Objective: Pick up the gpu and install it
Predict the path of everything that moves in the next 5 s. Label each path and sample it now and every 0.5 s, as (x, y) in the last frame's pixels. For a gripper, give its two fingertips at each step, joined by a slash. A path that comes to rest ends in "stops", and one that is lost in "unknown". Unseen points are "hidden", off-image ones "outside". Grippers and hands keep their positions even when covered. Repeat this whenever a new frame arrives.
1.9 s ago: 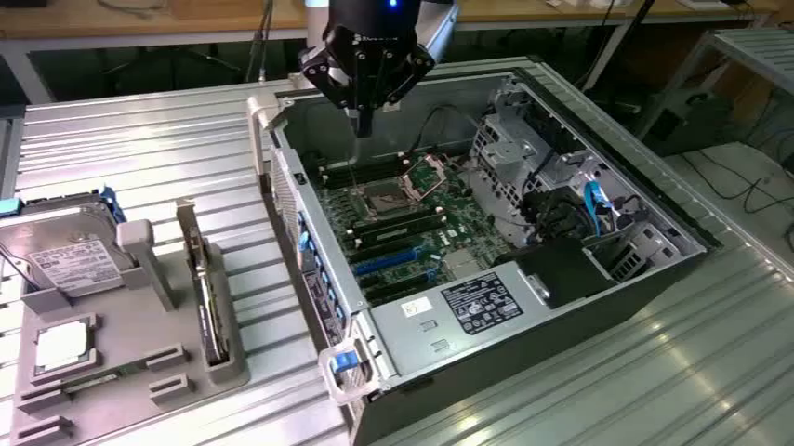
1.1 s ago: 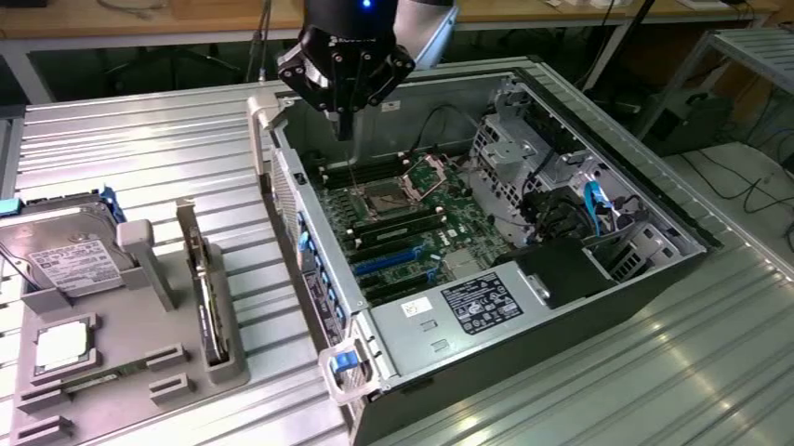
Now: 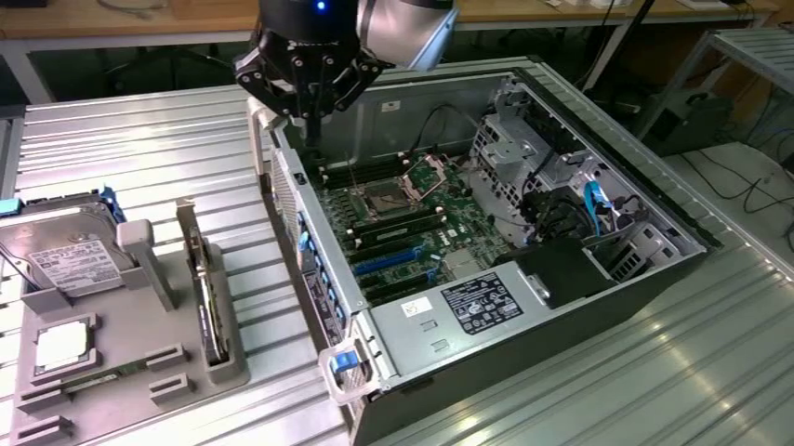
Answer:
gripper: (311, 141)/(311, 141) (302, 142)/(301, 142) (289, 145)/(289, 145) (280, 148)/(279, 148) (275, 150)/(274, 150) (273, 150)/(272, 150) (270, 152)/(269, 152) (264, 156)/(263, 156) (254, 159)/(253, 159) (227, 165)/(226, 165) (208, 177)/(207, 177)

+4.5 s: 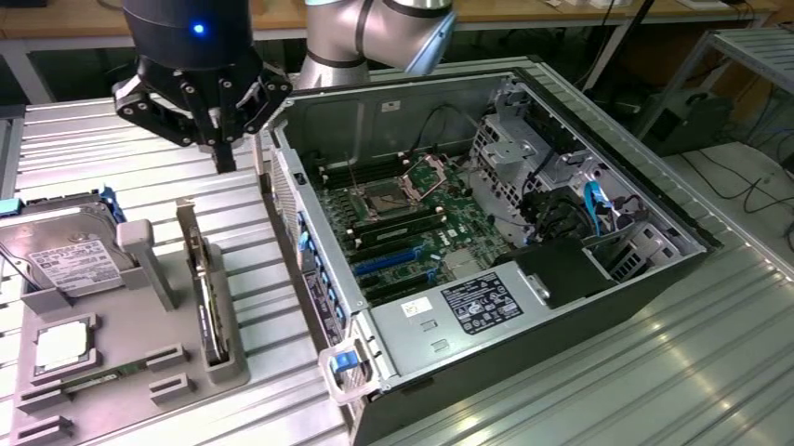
gripper: (227, 165)/(226, 165) (208, 177)/(207, 177) (196, 190)/(195, 191) (175, 195)/(174, 195) (159, 204)/(158, 204) (152, 213)/(151, 213) (152, 212)/(151, 213) (152, 212)/(151, 213) (160, 211)/(144, 215) (176, 206)/(125, 218) (187, 202)/(111, 220)

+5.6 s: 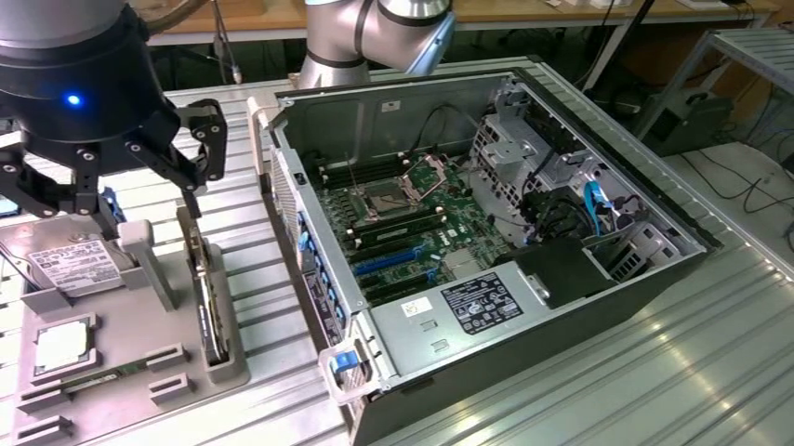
gripper: (191, 212)/(117, 231) (211, 216)/(140, 234) (234, 217)/(168, 234) (240, 222)/(175, 240) (236, 230)/(171, 248) (232, 238)/(167, 255) (231, 245)/(167, 260) (231, 253)/(168, 266) (232, 261)/(169, 273) (230, 264)/(170, 280) (227, 269)/(168, 288)

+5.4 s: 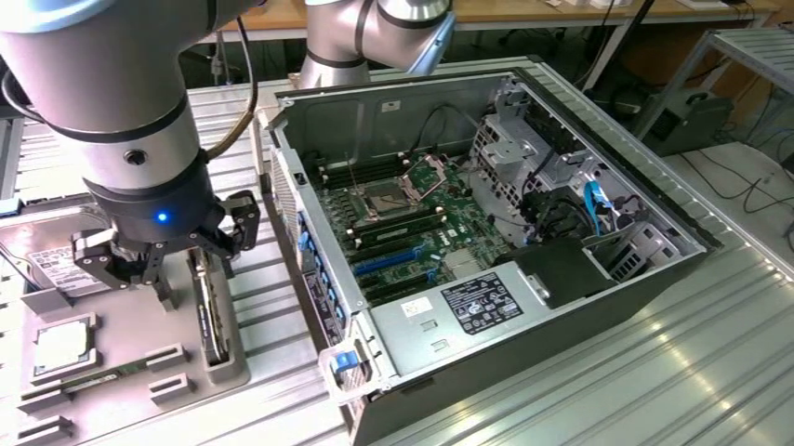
gripper: (226, 273)/(167, 293) (226, 276)/(168, 295) (226, 276)/(168, 295) (226, 276)/(168, 295) (226, 281)/(169, 300) (225, 285)/(168, 304) (227, 290)/(171, 308) (229, 292)/(174, 310) (231, 294)/(177, 313) (233, 299)/(179, 317) (234, 304)/(182, 321)

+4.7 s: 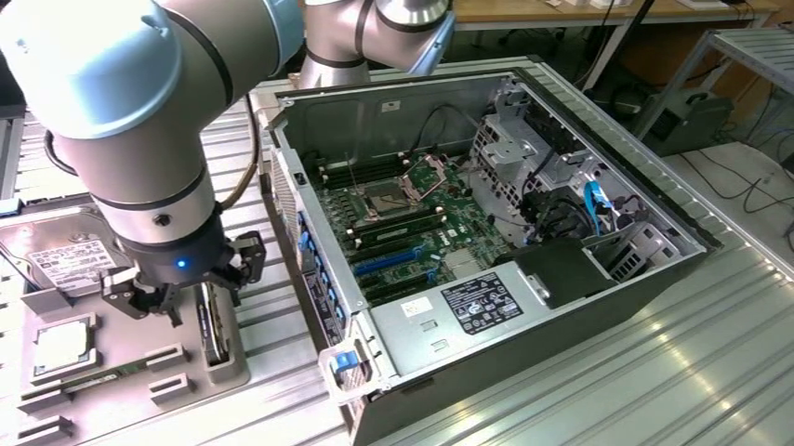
gripper: (233, 301)/(180, 319) (235, 305)/(182, 322) (235, 305)/(182, 322) (234, 301)/(182, 318) (233, 297)/(181, 313) (233, 295)/(181, 311) (233, 295)/(181, 311) (229, 297)/(185, 310) (226, 298)/(189, 309) (223, 300)/(193, 309) (219, 301)/(197, 308)

